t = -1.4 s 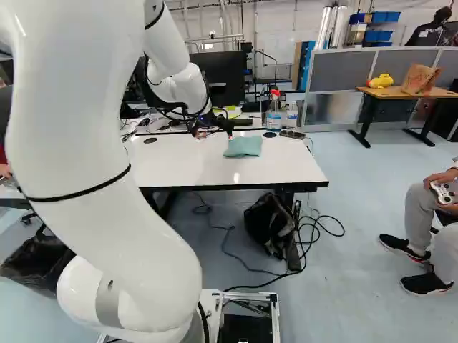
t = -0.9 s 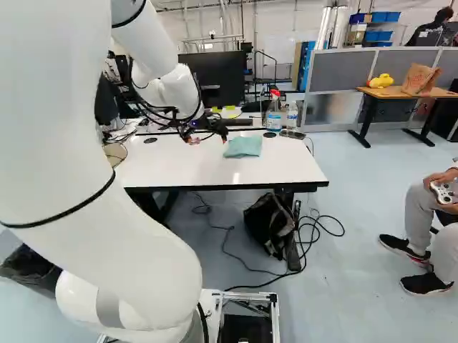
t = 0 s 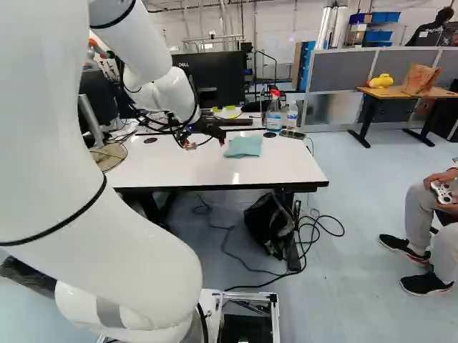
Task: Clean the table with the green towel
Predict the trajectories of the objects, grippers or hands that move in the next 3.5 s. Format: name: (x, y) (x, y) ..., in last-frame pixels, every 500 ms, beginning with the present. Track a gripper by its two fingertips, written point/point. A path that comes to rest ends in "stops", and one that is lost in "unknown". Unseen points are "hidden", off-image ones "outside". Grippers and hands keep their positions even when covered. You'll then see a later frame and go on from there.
robot's right gripper: (195, 147)/(224, 146) (195, 149)/(224, 148) (196, 151)/(225, 151) (197, 155)/(226, 154) (197, 159)/(227, 158) (196, 162)/(227, 162) stops

